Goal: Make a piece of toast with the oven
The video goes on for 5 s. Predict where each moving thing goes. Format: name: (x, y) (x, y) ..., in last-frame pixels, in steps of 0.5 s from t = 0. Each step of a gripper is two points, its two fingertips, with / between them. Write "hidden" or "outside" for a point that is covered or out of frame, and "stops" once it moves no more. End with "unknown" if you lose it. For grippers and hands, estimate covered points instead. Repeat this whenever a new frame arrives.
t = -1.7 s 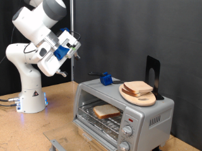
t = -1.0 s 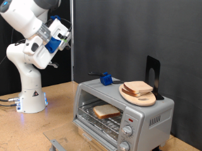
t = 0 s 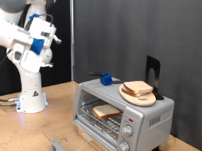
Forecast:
glass oven door with handle: (79, 142) (79, 142) (79, 142) (79, 142) (79, 142) (79, 142) (79, 142) (79, 142) (79, 142) (79, 142) (80, 136)
gripper: (53, 64)/(60, 45) (48, 82)/(56, 63) (45, 81)/(50, 61) (45, 103)/(51, 84) (47, 118)/(53, 100) (40, 125)/(48, 107) (37, 131)/(44, 113) (38, 136)/(46, 118) (47, 138)/(55, 120) (54, 136)/(62, 118) (55, 126)/(61, 109)

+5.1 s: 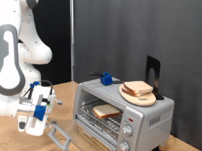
glass oven door with handle: (80, 135) (87, 124) (95, 115) (99, 113) stops
gripper: (56, 123)/(61, 105) (65, 109)/(69, 91) (76, 96)/(79, 78) (79, 90)/(83, 73) (70, 88)/(75, 70) (69, 85)/(72, 66) (72, 97)/(74, 77) (74, 102)/(76, 81) (77, 117)/(79, 95) (67, 114)/(70, 94) (65, 118)/(68, 97)

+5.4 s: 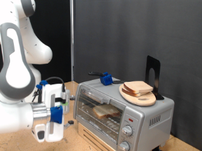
gripper: (73, 121)/(74, 101) (81, 140)/(83, 118) (87, 150)/(90, 127) outside/(99, 134) outside/(106, 142) outside/(109, 141) outside/(111, 143) outside/(114, 145) outside/(122, 139) outside/(124, 138) outside/(124, 143)

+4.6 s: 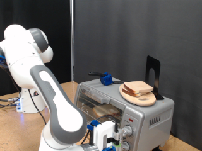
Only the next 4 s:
gripper: outside/(124, 138) outside/(124, 143) (123, 150)/(123, 147) (123, 149)/(123, 146) (123, 148)/(123, 146) (123, 148)/(123, 146) (123, 149)/(123, 146) (118, 147)/(114, 134) (102, 148)/(96, 125)

